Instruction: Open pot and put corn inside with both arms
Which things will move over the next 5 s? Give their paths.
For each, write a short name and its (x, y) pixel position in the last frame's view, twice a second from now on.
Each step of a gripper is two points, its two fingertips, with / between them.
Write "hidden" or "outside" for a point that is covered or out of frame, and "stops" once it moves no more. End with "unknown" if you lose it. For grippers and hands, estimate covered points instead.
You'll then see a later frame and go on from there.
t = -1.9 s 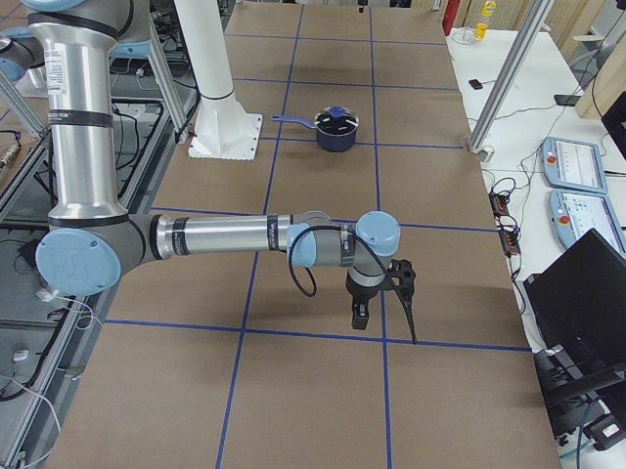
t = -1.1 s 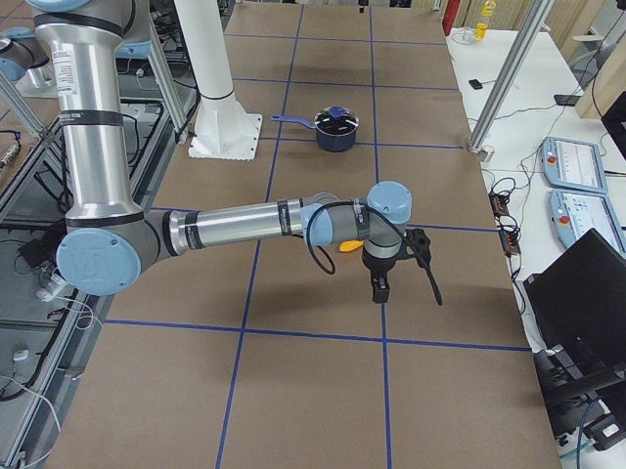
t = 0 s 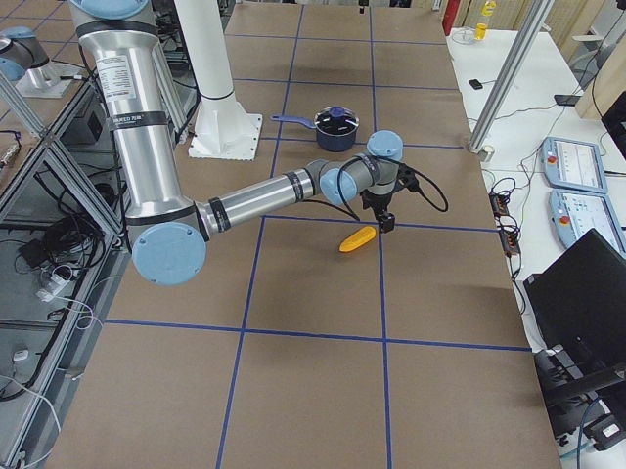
yellow corn cob: (357, 238) (357, 238) (357, 238) (357, 238) (357, 238) (357, 238) (357, 239) (358, 239) (360, 239) (367, 235) (376, 223)
robot's left gripper: (364, 3)/(359, 10) (363, 4)/(358, 11) (362, 6)/(357, 12) (362, 6)/(357, 13) (362, 6)/(357, 13) (362, 6)/(357, 13) (362, 6)/(357, 13) (362, 6)/(357, 13) (362, 6)/(358, 13) (365, 5)/(361, 12) (375, 12)/(373, 19)
robot's right gripper: (363, 207)/(380, 227) (358, 217)/(374, 237) (349, 223)/(364, 242) (347, 226)/(362, 245) (350, 228)/(364, 244) (351, 230)/(363, 245) (352, 233)/(361, 244) (353, 236)/(361, 246) (356, 235)/(364, 245) (363, 232)/(370, 241) (377, 222)/(384, 231)

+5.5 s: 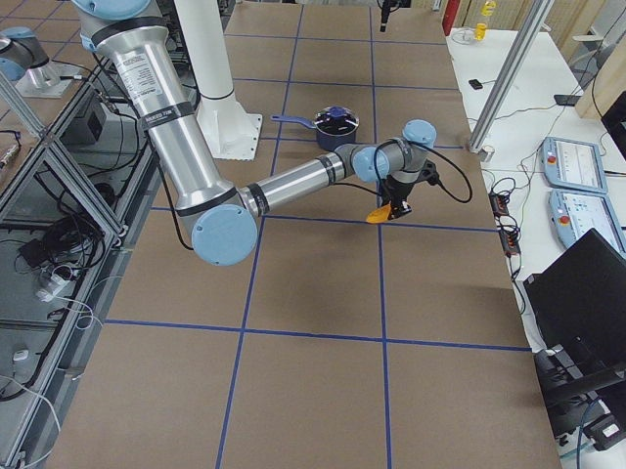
yellow corn cob: (385, 211) (389, 197) (388, 179) (384, 167) (382, 164) (379, 160) (379, 161) (379, 162) (379, 162) (375, 155) (372, 147)
glass lid with blue knob: (336, 119) (336, 119) (336, 119) (336, 119) (336, 119) (336, 119) (336, 119) (336, 119) (336, 119) (341, 109) (347, 98)
robot's left gripper: (382, 22)/(381, 31) (374, 47)/(374, 56) (358, 74)/(356, 85) (344, 92)/(340, 104) (341, 104)/(336, 116) (340, 105)/(336, 118) (338, 107)/(335, 118) (335, 110)/(332, 119) (333, 111)/(330, 119) (334, 109)/(331, 117) (344, 100)/(341, 107)
robot's right gripper: (383, 207)/(390, 217) (387, 196)/(392, 206) (386, 176)/(390, 186) (381, 159)/(386, 168) (379, 156)/(383, 165) (379, 156)/(383, 166) (378, 157)/(382, 167) (378, 158)/(382, 167) (378, 158)/(382, 168) (377, 158)/(382, 168) (374, 151)/(378, 160)

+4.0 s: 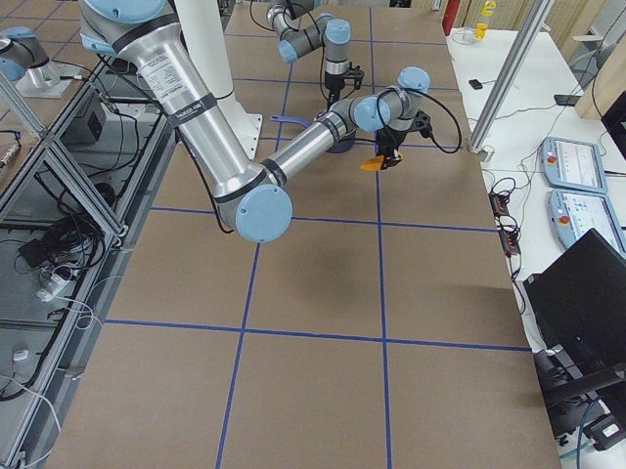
yellow corn cob: (379, 162) (375, 154) (371, 147) (363, 132) (350, 113) (342, 107) (340, 117) (338, 128) (336, 133) stops
glass lid with blue knob: (336, 119) (342, 108) (347, 97) hidden hidden (362, 51) (356, 54) (350, 57) (346, 62) (343, 67) (343, 67)
robot's left gripper: (333, 111)/(330, 119) (334, 109)/(331, 116) (344, 99)/(341, 107) (353, 79)/(350, 85) (361, 60)/(356, 66) (362, 50)/(357, 56) (361, 47)/(355, 53) (351, 46)/(346, 51) (346, 50)/(341, 55) (343, 54)/(338, 58) (349, 47)/(341, 53)
robot's right gripper: (378, 158)/(382, 168) (377, 158)/(381, 168) (374, 150)/(378, 159) (363, 129)/(367, 138) (349, 109)/(353, 118) (342, 103)/(346, 112) (337, 103)/(342, 115) (335, 95)/(344, 114) (336, 94)/(344, 113) (336, 94)/(344, 112) (341, 94)/(350, 113)

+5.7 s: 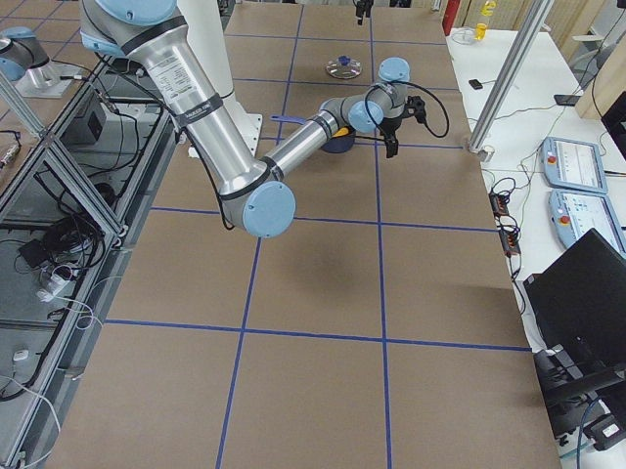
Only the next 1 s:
robot's left gripper: (365, 15)/(357, 22) outside/(355, 6) outside/(352, 1)
robot's right gripper: (381, 134)/(387, 155) (412, 182)/(419, 203) (421, 245)/(430, 271)

